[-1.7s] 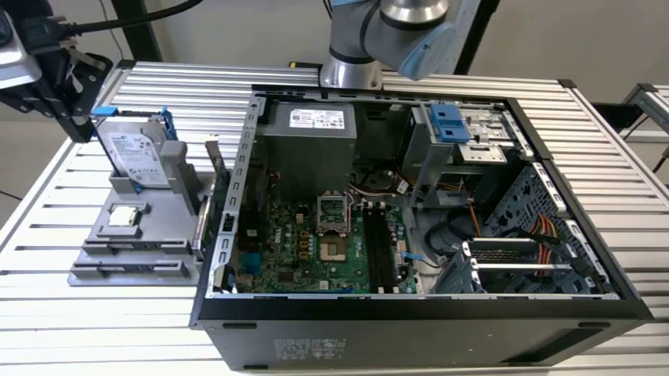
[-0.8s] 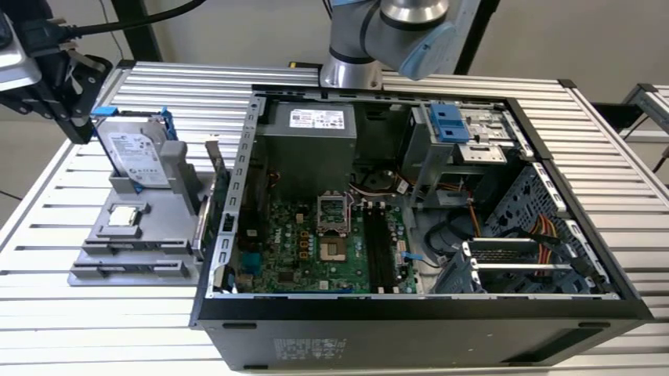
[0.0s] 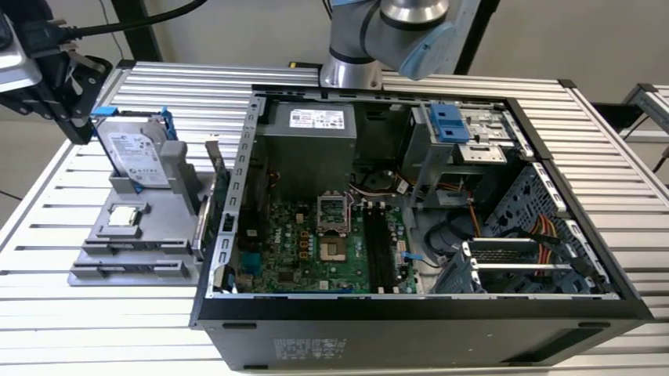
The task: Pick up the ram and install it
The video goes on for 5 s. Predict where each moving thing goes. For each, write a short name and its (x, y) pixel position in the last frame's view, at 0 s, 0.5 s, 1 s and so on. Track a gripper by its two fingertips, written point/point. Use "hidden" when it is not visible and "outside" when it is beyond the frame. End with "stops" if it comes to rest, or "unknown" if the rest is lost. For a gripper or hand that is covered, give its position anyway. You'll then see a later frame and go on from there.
gripper: (83, 138)/(83, 138) (82, 140)/(82, 140) (81, 143)/(81, 143) (80, 145)/(80, 145) (80, 146)/(80, 146) (79, 147)/(79, 147) (79, 148)/(79, 148) stops

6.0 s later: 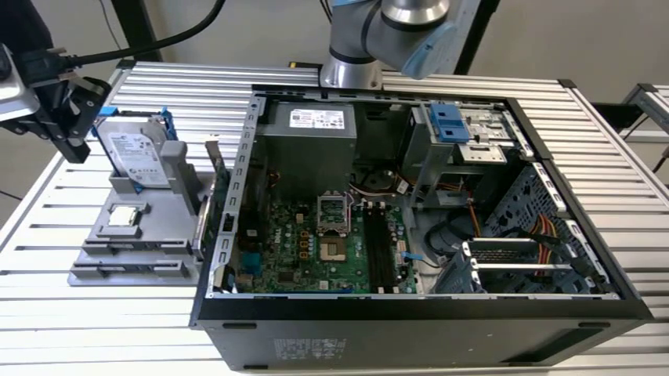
gripper: (80, 156)/(80, 156) (81, 156)/(81, 156) (82, 156)/(82, 156) (82, 156)/(82, 156) (82, 158)/(82, 158) (81, 160)/(81, 160) (80, 161)/(80, 161) (79, 164)/(79, 164) (77, 168)/(77, 168) stops

